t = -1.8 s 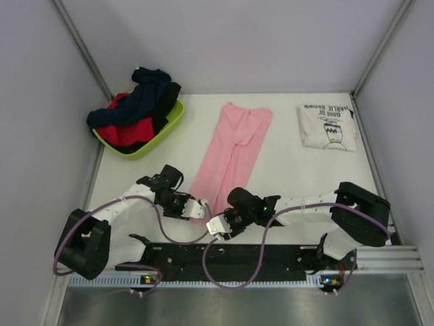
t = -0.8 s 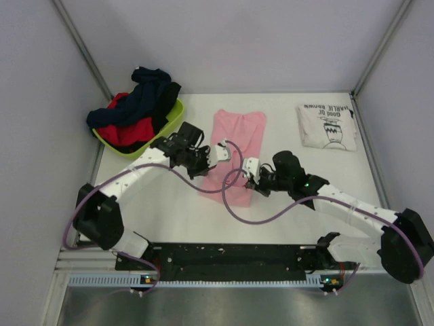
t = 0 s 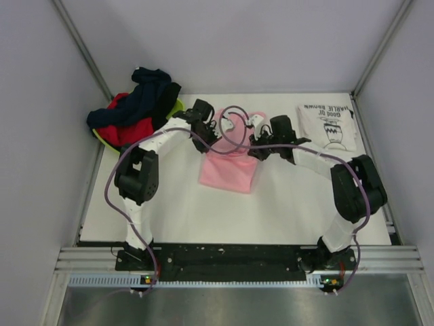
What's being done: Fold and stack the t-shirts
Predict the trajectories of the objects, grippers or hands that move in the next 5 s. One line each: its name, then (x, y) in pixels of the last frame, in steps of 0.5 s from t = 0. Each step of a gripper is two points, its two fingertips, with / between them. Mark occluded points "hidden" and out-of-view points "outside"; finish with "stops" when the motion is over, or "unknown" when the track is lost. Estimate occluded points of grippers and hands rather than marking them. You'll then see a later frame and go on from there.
pink t-shirt: (233, 151) (233, 151) (233, 151) (233, 151) (234, 154) (231, 170) (229, 187) (228, 182) (229, 177) stops
robot's left gripper: (208, 151)/(208, 151) (202, 126)/(209, 134) (206, 168)/(208, 177) (202, 173)/(203, 185) (205, 182)/(205, 182) (200, 200)/(200, 200) (195, 200)/(195, 200) (202, 166)/(202, 166) (204, 159)/(204, 159) (193, 144)/(198, 147) (211, 162)/(213, 164)
robot's right gripper: (249, 153)/(249, 152) (259, 139)/(266, 136) (241, 189)/(242, 176) (246, 196)/(246, 187) (250, 190)/(250, 190) (253, 206)/(253, 205) (256, 194)/(256, 194) (257, 166)/(257, 166) (255, 159)/(255, 158) (254, 141)/(261, 137) (247, 160)/(257, 158)

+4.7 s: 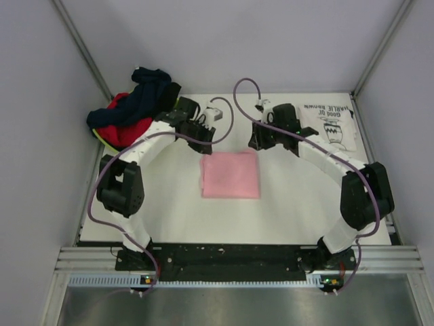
pink t-shirt: (230, 175) (229, 174) (228, 174) (232, 169) (262, 146) (298, 128) (316, 121) (324, 118) (325, 123) stops
robot's left gripper: (209, 151)/(211, 153) (207, 163)/(209, 164) (206, 163)/(209, 164) (197, 153)/(211, 161) (179, 128)/(196, 137) (178, 130)/(195, 140) (177, 130)/(195, 140) (177, 130)/(195, 141) (176, 130)/(194, 141) (174, 128)/(191, 140) (165, 154)/(183, 163)
robot's right gripper: (250, 144)/(255, 142) (247, 165)/(262, 165) (239, 167)/(246, 171) (249, 164)/(249, 164) (278, 138)/(278, 138) (308, 109)/(308, 109) (325, 103)/(325, 103) (343, 100)/(343, 100) (336, 112)/(358, 104) (327, 107)/(353, 102) (294, 140)/(317, 135)

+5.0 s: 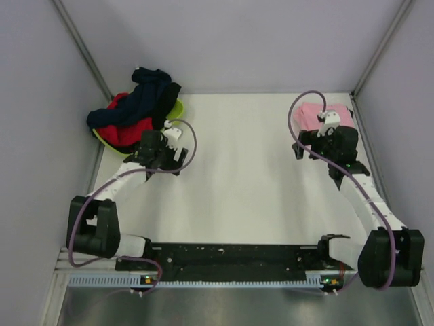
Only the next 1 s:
robot's left gripper: (163, 156)/(182, 166) (154, 158)/(175, 161) (153, 154)/(174, 157)
robot's right gripper: (294, 144)/(316, 140) (305, 162)/(329, 164) (305, 157)/(329, 159)

